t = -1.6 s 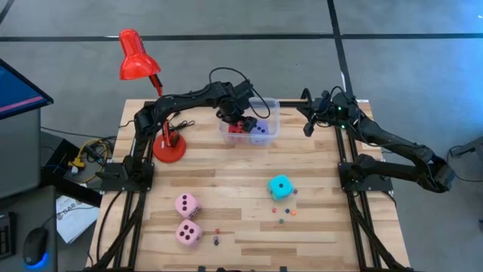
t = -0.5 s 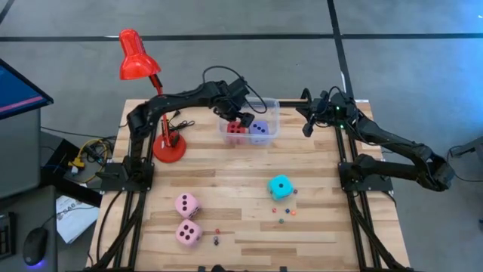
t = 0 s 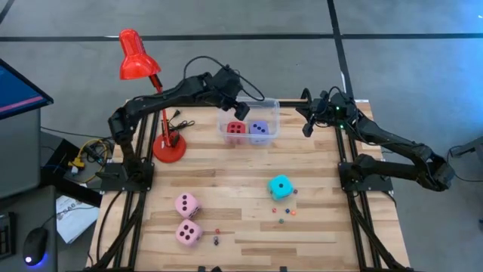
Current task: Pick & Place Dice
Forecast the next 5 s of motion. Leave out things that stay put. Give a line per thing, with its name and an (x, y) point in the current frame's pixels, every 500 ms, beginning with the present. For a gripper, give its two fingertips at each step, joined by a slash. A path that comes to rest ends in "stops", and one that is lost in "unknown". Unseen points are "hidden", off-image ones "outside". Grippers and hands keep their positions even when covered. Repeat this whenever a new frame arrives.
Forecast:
clear plastic bin: (248, 122) (248, 121) (248, 121) (248, 121) (248, 121) (248, 121) (248, 121) (248, 122) (246, 127) (244, 132) (241, 142)
large red die: (236, 131) (236, 131) (236, 131) (236, 131) (236, 131) (236, 131) (236, 131) (236, 133) (234, 138) (232, 144) (230, 153)
large purple die: (259, 131) (259, 131) (259, 131) (259, 131) (259, 131) (259, 131) (259, 131) (258, 132) (257, 137) (255, 142) (253, 151)
robot's left gripper: (238, 104)/(249, 112) (233, 117)/(241, 129) (210, 121)/(217, 135) (200, 123)/(206, 138) stops
robot's right gripper: (295, 109)/(295, 109) (295, 109)/(295, 109) (293, 108)/(293, 108) (278, 118)/(278, 118) (258, 126)/(258, 126) (250, 137)/(249, 128) (248, 141)/(248, 129) (251, 140)/(251, 131) (253, 138)/(253, 136) (251, 144)/(251, 143) (249, 163)/(249, 162)

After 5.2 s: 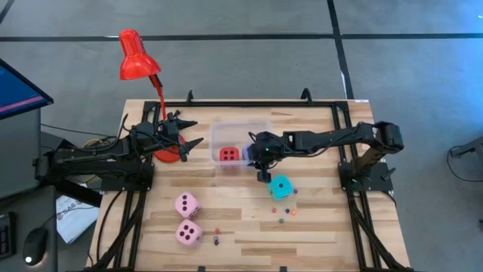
robot's left gripper: (198, 123)/(204, 137) (198, 124)/(204, 138) (198, 124)/(204, 138) (198, 122)/(204, 137) (192, 124)/(198, 140) (187, 130)/(191, 145) stops
robot's right gripper: (248, 166)/(248, 163) (246, 167)/(246, 163) (244, 168)/(245, 156) (258, 152)/(261, 144) (282, 139)/(283, 138) (296, 139)/(296, 138) (293, 144)/(293, 144) (300, 146)/(300, 146) (299, 145)/(299, 145) (295, 146)/(295, 146) (288, 152)/(288, 152)

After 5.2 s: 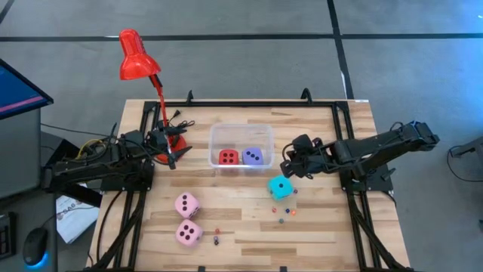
robot's right gripper: (287, 153)/(288, 153) (284, 164)/(293, 157) (284, 167)/(299, 157) (276, 179)/(291, 168) (274, 189)/(288, 177) (273, 189)/(287, 177) (271, 190)/(286, 178) (271, 190)/(286, 179) (271, 192)/(287, 182) (271, 193)/(286, 182) (268, 192)/(282, 179)

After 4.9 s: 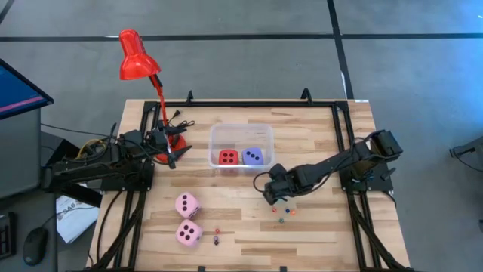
large turquoise die: (280, 187) (273, 190) (262, 178) (252, 160) (250, 152) (247, 144) (242, 140) stops
robot's left gripper: (188, 130)/(193, 145) (188, 130)/(193, 145) (188, 130)/(193, 145) (188, 130)/(193, 145) (188, 130)/(193, 145) (188, 130)/(193, 145) (188, 130)/(193, 145) (188, 130)/(193, 145) (187, 126)/(191, 139) (190, 126)/(194, 139) (198, 124)/(203, 137)
robot's right gripper: (269, 191)/(284, 179) (264, 197)/(275, 182) (259, 192)/(264, 170) (250, 161)/(252, 138) (242, 138)/(245, 117) (245, 145)/(248, 125) (241, 153)/(241, 132) (237, 151)/(238, 130) stops

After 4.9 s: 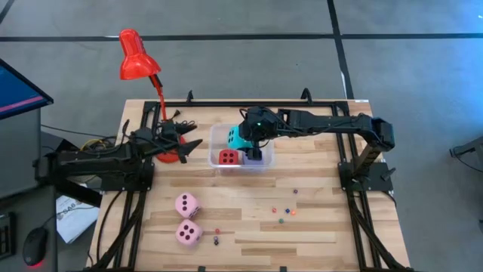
large turquoise die: (240, 138) (241, 136) (245, 134) (248, 138) (249, 141) (246, 142) (246, 143) (245, 143) (244, 144) (244, 145) (243, 148)
robot's left gripper: (198, 126)/(203, 139) (201, 123)/(206, 135) (218, 126)/(222, 142) (234, 125)/(238, 142) (237, 129)/(240, 143) (244, 132)/(246, 143) (247, 135)/(248, 143) (244, 136)/(246, 143) stops

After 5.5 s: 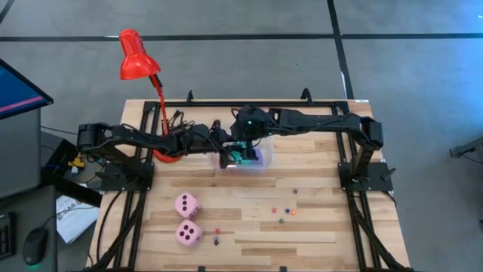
robot's left gripper: (241, 141)/(242, 146) (236, 135)/(237, 141) (224, 138)/(225, 143) (225, 143)/(226, 148) (224, 145)/(224, 150) (227, 146)/(228, 151) (226, 143)/(227, 148) (228, 144)/(229, 149) (231, 145)/(232, 150) (231, 146)/(231, 151) (226, 148)/(226, 153)
robot's right gripper: (232, 148)/(232, 127) (245, 142)/(245, 121) (248, 147)/(249, 127) (252, 149)/(253, 130) (253, 149)/(253, 144) (257, 144)/(257, 144) (256, 148)/(256, 148) (256, 151)/(256, 151) (254, 150)/(254, 150) (251, 148)/(251, 148) (244, 149)/(244, 149)

